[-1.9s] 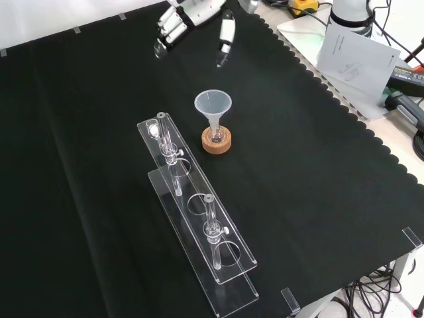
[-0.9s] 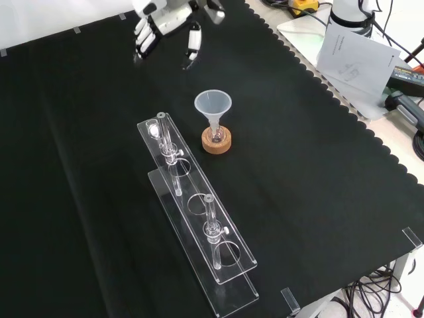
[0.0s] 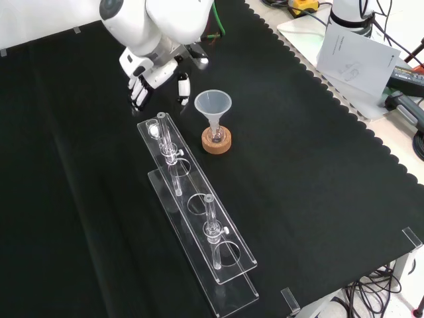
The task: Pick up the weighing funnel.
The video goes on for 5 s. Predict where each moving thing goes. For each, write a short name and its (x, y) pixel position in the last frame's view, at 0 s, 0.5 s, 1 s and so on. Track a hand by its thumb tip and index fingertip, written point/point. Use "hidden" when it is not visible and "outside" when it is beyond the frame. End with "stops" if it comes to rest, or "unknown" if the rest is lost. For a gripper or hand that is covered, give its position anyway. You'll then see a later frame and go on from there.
white five-fingered robot hand: (181, 113)/(136, 117) (180, 122)/(135, 128) (174, 125)/(135, 130) (171, 124)/(135, 129) (171, 124)/(135, 128) (173, 125)/(136, 131) (176, 129)/(137, 135) (175, 129)/(137, 135) stops

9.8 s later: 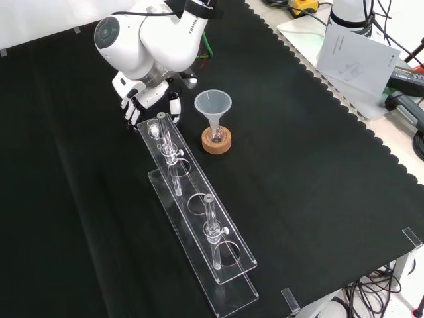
small glass weighing funnel with white powder: (155, 131) (155, 131) (156, 131) (158, 131) (159, 131) (159, 131) (159, 131) (160, 131) (160, 126) (157, 113) (155, 94)
white five-fingered robot hand: (172, 129)/(137, 133) (172, 129)/(138, 134) (173, 131)/(141, 136) (174, 136)/(146, 138) (174, 133)/(142, 137) (176, 131)/(140, 135) (176, 131)/(144, 133) (174, 133)/(146, 134) (173, 129)/(146, 129) (170, 117)/(144, 115) (169, 99)/(143, 95)

